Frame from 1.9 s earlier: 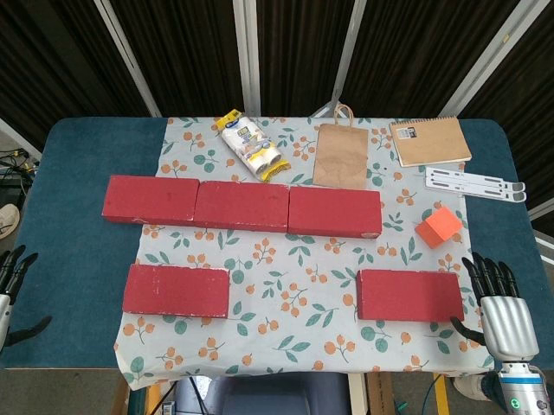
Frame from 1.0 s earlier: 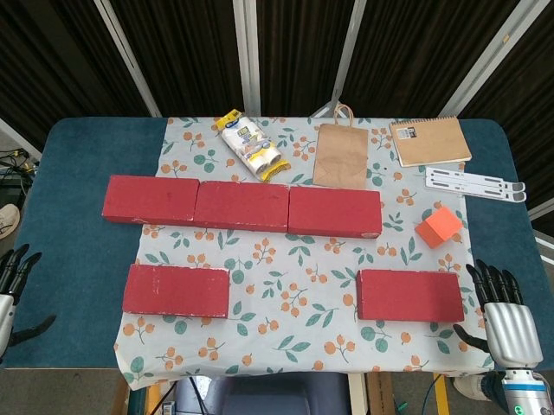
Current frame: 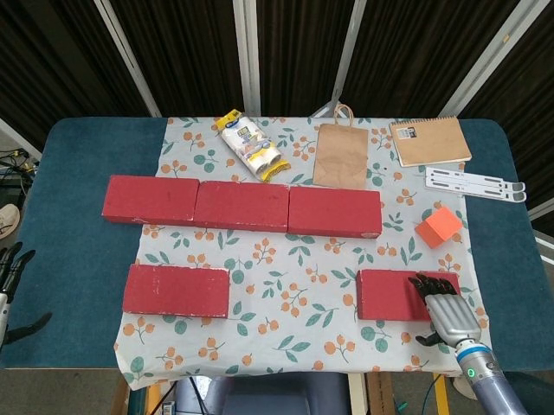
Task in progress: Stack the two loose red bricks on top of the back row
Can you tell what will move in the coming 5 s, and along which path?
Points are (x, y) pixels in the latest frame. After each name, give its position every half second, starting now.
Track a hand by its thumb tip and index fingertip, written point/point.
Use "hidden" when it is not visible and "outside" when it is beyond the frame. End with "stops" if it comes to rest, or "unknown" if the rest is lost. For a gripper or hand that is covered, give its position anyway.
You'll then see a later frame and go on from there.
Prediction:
red brick: (409, 296) (409, 296) (409, 296) (410, 296) (410, 296) (410, 295) (408, 295) (401, 280) (374, 245) (335, 213) (313, 208)
left robot hand: (51, 313)/(35, 251) (48, 313)/(30, 251) (46, 312)/(26, 250) (50, 312)/(32, 250) (52, 312)/(35, 250) (51, 311)/(35, 250) (51, 311)/(34, 250) (49, 310)/(32, 249) (46, 307)/(26, 246) (44, 302)/(25, 243) (46, 300)/(27, 241)
right robot hand: (415, 337)/(409, 278) (407, 325)/(400, 267) (403, 319)/(396, 260) (409, 321)/(402, 262) (409, 323)/(402, 266) (407, 323)/(398, 266) (402, 321)/(394, 266) (394, 307)/(385, 251) (366, 272)/(356, 215) (325, 237)/(324, 181) (301, 229)/(302, 176)

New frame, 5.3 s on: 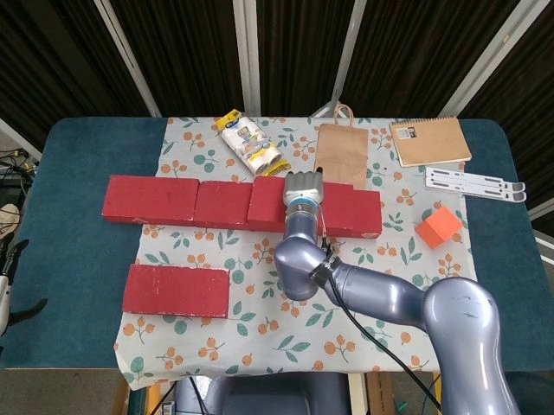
red brick: (300, 205) (287, 201) (291, 200) stops
left robot hand: (47, 299)/(28, 240) (44, 298)/(24, 239) (46, 297)/(26, 239) (46, 297)/(27, 239) (46, 297)/(27, 239) (45, 297)/(27, 239) (44, 297)/(26, 239) (44, 296)/(25, 239) (43, 295)/(25, 238) (47, 296)/(29, 238) (57, 300)/(41, 240)
right robot hand: (287, 225)/(289, 173) (277, 222)/(274, 171) (280, 221)/(278, 170) (281, 221)/(280, 169) (282, 222)/(281, 171) (283, 224)/(282, 173) (283, 224)/(282, 173) (283, 224)/(282, 173) (281, 222)/(279, 170) (290, 217)/(287, 159) (339, 220)/(342, 150)

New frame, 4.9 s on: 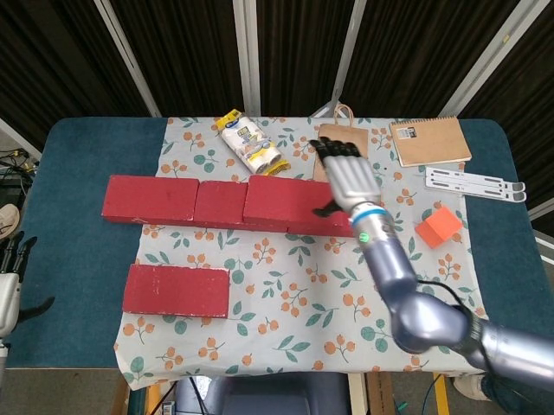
left robot hand: (54, 297)/(36, 238) (72, 311)/(59, 249) (97, 324)/(97, 260) (117, 322)/(129, 257) (138, 313)/(157, 252) (158, 316)/(179, 260) (163, 314)/(184, 259) (166, 318)/(188, 264) (167, 316)/(189, 261) (170, 315)/(191, 262) (171, 310)/(194, 259)
right robot hand: (313, 211)/(310, 141) (444, 258)/(469, 186) (467, 331)/(486, 263) (461, 358)/(476, 292) (461, 357)/(477, 291) (465, 355)/(483, 290) (469, 355)/(489, 290) (472, 354)/(493, 290) stops

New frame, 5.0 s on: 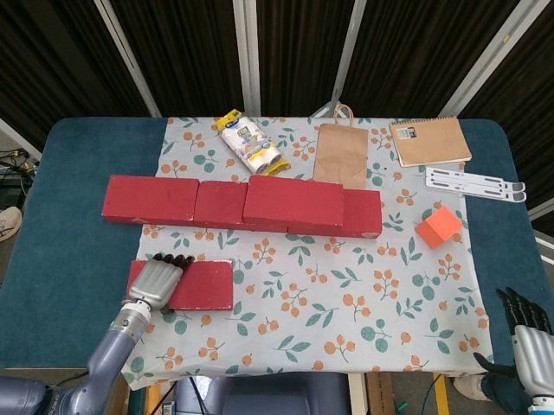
red brick: (181, 284) (172, 243) (171, 189) (183, 179) (189, 185) (189, 189) (192, 192) (197, 194) (200, 195) stops
left robot hand: (171, 310)/(194, 259) (164, 271)/(187, 215) (163, 217)/(188, 160) (172, 204)/(198, 151) (178, 208)/(203, 159) (178, 212)/(203, 163) (182, 214)/(206, 167) (187, 216)/(211, 169) (190, 217)/(214, 170) stops
right robot hand: (474, 353)/(497, 290) (477, 352)/(500, 290) (476, 348)/(499, 288) (477, 346)/(501, 287) (479, 345)/(504, 287) (480, 344)/(506, 287) stops

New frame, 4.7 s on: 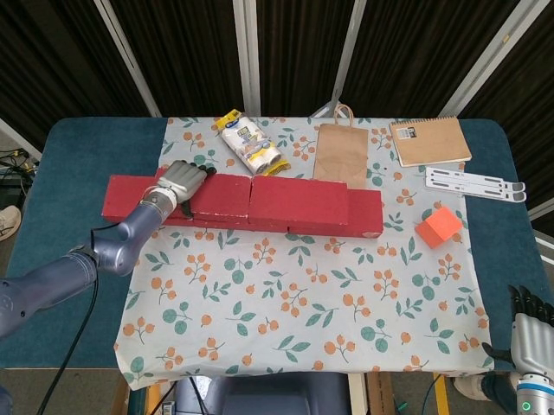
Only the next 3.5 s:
left robot hand: (192, 217)/(216, 171) (193, 218)/(217, 172) (193, 218)/(217, 170) (193, 218)/(218, 169) (193, 215)/(218, 166) (188, 213)/(214, 162) (144, 242)/(158, 182) (63, 289)/(55, 222)
right robot hand: (483, 343)/(510, 286) (482, 343)/(509, 286) (482, 343)/(509, 286) (482, 343)/(509, 286) (483, 344)/(509, 287) (483, 344)/(509, 287) (477, 342)/(501, 284) (467, 335)/(488, 275)

